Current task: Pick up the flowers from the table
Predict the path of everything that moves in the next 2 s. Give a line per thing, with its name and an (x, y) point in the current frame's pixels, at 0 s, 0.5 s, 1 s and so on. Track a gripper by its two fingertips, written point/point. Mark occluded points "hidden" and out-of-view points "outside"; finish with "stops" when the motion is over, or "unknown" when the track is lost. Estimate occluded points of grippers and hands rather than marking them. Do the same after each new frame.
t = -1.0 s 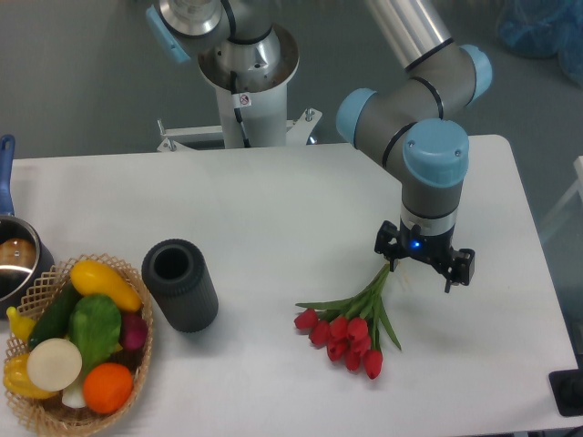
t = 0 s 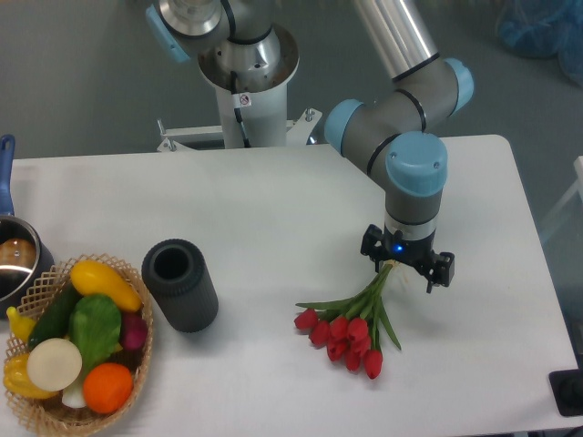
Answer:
bunch of red tulips: (359, 315) (359, 315) (359, 315) (370, 310) (398, 302)
gripper: (429, 286)/(382, 268) (395, 308)/(352, 285) (374, 316)/(335, 292) (371, 308)/(369, 307) (401, 288)/(401, 288)

